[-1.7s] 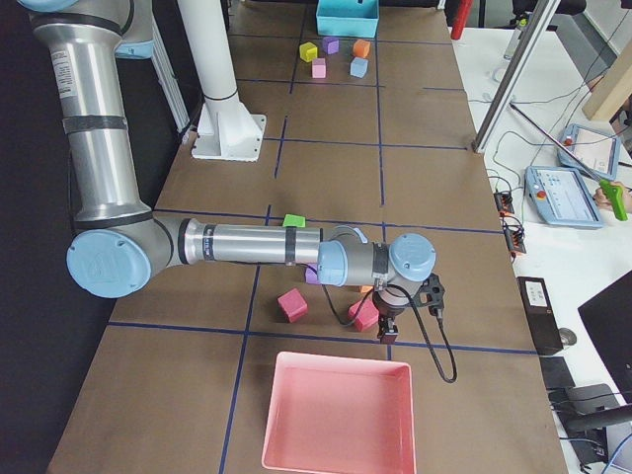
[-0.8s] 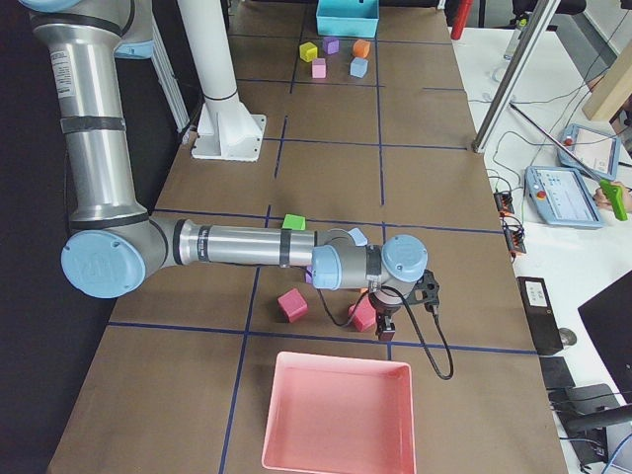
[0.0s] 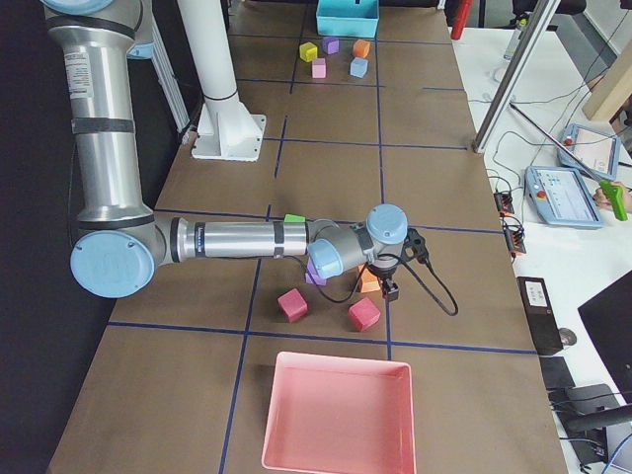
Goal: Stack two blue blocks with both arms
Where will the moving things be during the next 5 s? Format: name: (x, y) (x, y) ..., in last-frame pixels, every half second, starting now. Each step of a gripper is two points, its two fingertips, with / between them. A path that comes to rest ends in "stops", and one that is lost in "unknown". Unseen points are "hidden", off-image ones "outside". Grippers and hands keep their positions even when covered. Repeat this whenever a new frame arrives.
light blue block: hidden hidden (354, 243) (354, 243) (354, 243) (354, 243) (352, 214) (350, 174) (348, 134) stops
robot's right gripper: (373, 271)/(385, 299) (373, 229)/(388, 252) (365, 220)/(380, 241) (355, 225)/(369, 245) (348, 228)/(362, 247) (346, 235)/(357, 251) (352, 208)/(359, 220) (348, 145)/(348, 156) (347, 125)/(345, 134) (344, 128)/(342, 137) (343, 131)/(341, 139)

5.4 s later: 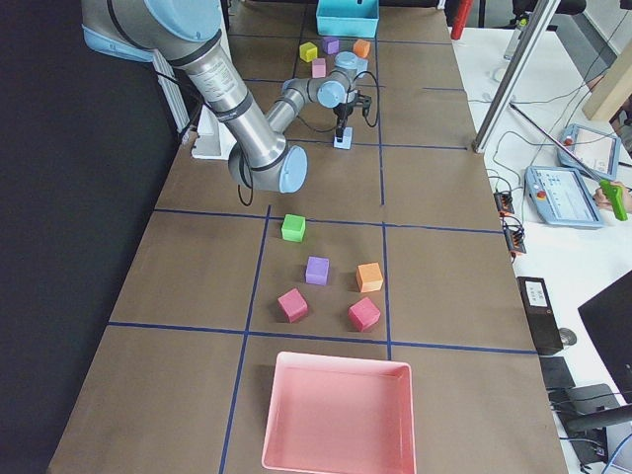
robot's left gripper: outside/(359, 4) outside/(359, 5) (364, 23)/(357, 28) (363, 42)/(355, 47) (365, 52)/(356, 60) (365, 55)/(358, 64) (361, 61)/(355, 70) (360, 65)/(354, 74) (360, 68)/(356, 75) (367, 83)/(365, 88) (355, 113)/(354, 119)
robot's right gripper: (342, 132)/(340, 141) (344, 118)/(340, 134) (355, 117)/(352, 137) (356, 132)/(354, 153) (356, 136)/(354, 157) (356, 138)/(354, 158) (356, 139)/(354, 159) (355, 139)/(354, 159) (356, 139)/(354, 159) (363, 149)/(362, 172) (366, 171)/(366, 196)

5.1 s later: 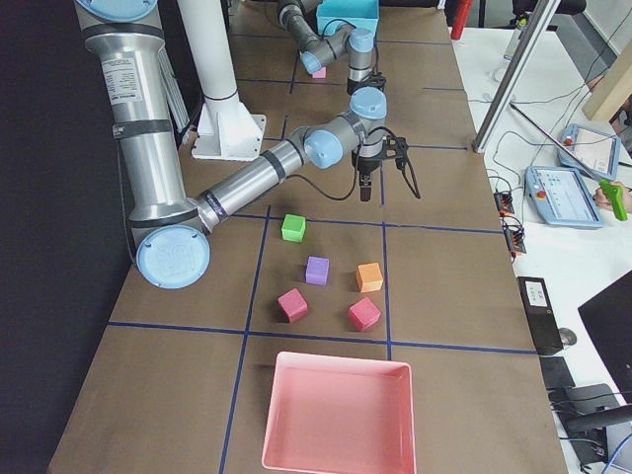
robot's left gripper: (356, 116)/(354, 123) (357, 119)/(356, 126) (352, 122)/(351, 129) (347, 123)/(347, 131) (347, 123)/(346, 131) (344, 125)/(343, 133) (343, 125)/(342, 133) (345, 120)/(343, 133) (344, 110)/(341, 122) (357, 68)/(352, 78) (372, 22)/(364, 32)
robot's right gripper: (365, 174)/(365, 199) (364, 176)/(364, 201) (364, 176)/(364, 201) (364, 176)/(364, 201) (364, 176)/(364, 200) (364, 177)/(364, 201) (364, 177)/(364, 202) (364, 177)/(364, 202) (364, 178)/(364, 203) (366, 184)/(367, 209) (368, 213)/(372, 241)

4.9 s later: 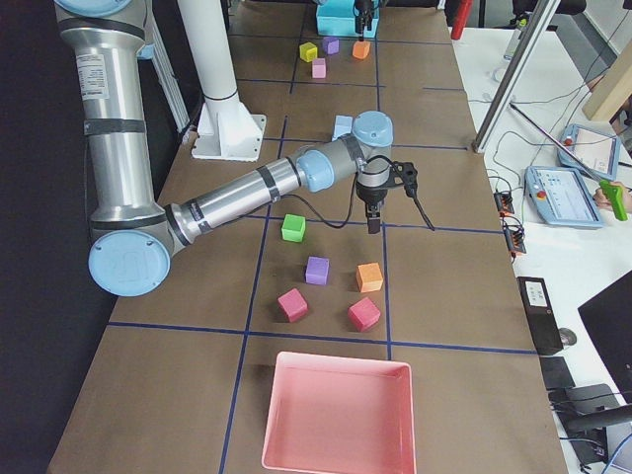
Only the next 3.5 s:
robot's left gripper: (369, 34)/(361, 44) (375, 2)/(367, 11) outside outside outside outside stops
robot's right gripper: (370, 202)/(373, 229) (361, 245)/(366, 275) (355, 263)/(360, 295) stops

